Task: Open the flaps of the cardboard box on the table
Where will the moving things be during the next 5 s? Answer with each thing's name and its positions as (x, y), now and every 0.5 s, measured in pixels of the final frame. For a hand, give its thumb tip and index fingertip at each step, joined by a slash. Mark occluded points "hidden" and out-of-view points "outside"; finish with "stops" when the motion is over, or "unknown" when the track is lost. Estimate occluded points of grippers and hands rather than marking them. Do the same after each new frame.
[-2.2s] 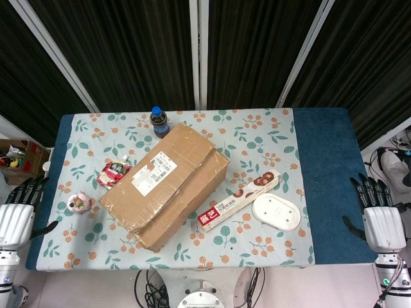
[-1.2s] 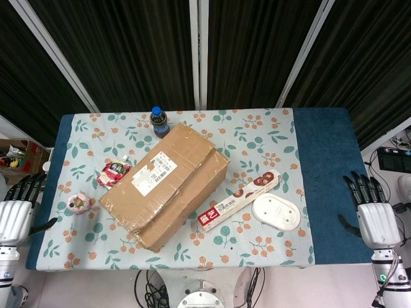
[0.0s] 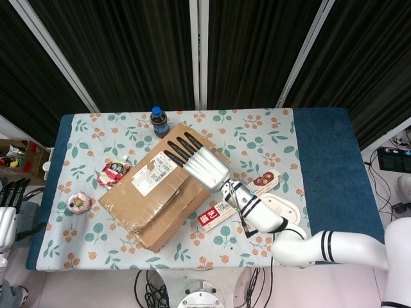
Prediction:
brown cardboard box: (165, 186) (165, 186) (164, 185) (159, 179) (162, 180) (162, 180) (162, 180) (163, 180) (164, 181) (164, 181) (171, 187)
left robot hand: (46, 224)/(30, 180) (43, 225)/(27, 180) (39, 225)/(24, 182) (42, 220)/(28, 176) (69, 210)/(58, 165) (107, 209)/(104, 168) (124, 214)/(124, 175) (132, 219)/(134, 180) (140, 220)/(146, 179) (144, 213)/(159, 182) (160, 228)/(188, 218)
right robot hand: (181, 183)/(164, 151) (173, 176)/(155, 147) (142, 159)/(120, 123) (132, 136)/(109, 99) (214, 124)/(197, 88) (343, 163)/(356, 133) (387, 193)/(409, 166) (389, 198)/(409, 170) (394, 196)/(410, 170) (397, 195)/(410, 170) (401, 197)/(410, 172)

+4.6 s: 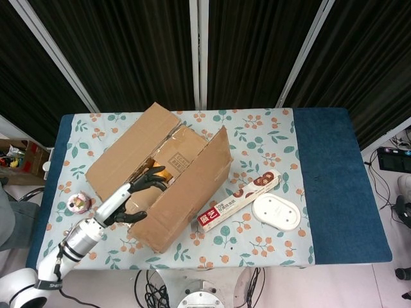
brown cardboard box: (164, 181) (173, 189) stops
left robot hand: (146, 214)/(166, 187) (164, 234)/(196, 228) (168, 228)/(191, 198) (148, 179)/(162, 143) (168, 173)/(187, 136) (192, 157)/(212, 120) (220, 129)/(232, 90) (225, 129)/(236, 91) (194, 174)/(202, 140) (181, 205)/(185, 176) (181, 217)/(187, 191)
right robot hand: (399, 196)/(410, 171) (401, 197)/(410, 172) (403, 197)/(410, 172) (405, 198)/(410, 173) outside outside outside outside (408, 198)/(410, 173) (407, 199)/(410, 174) (405, 200)/(410, 174)

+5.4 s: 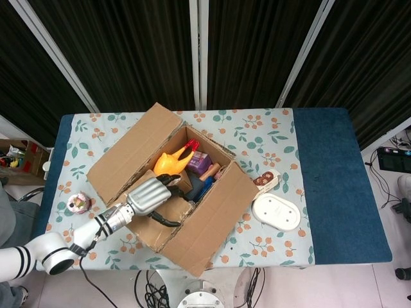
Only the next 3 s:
brown cardboard box: (171, 188) (169, 191) (169, 191) (169, 191) (167, 193) (165, 196) (168, 192)
left robot hand: (180, 225)/(189, 200) (180, 221)/(179, 194) (165, 220)/(165, 193) (136, 228)/(141, 199) (102, 237)/(110, 207) (75, 237)/(77, 202) (62, 224)/(42, 176)
right robot hand: (404, 199)/(410, 173) (403, 198)/(410, 173) (399, 197)/(410, 171) (391, 196)/(410, 170) (384, 197)/(409, 169) (379, 204)/(402, 172) (377, 221)/(390, 185)

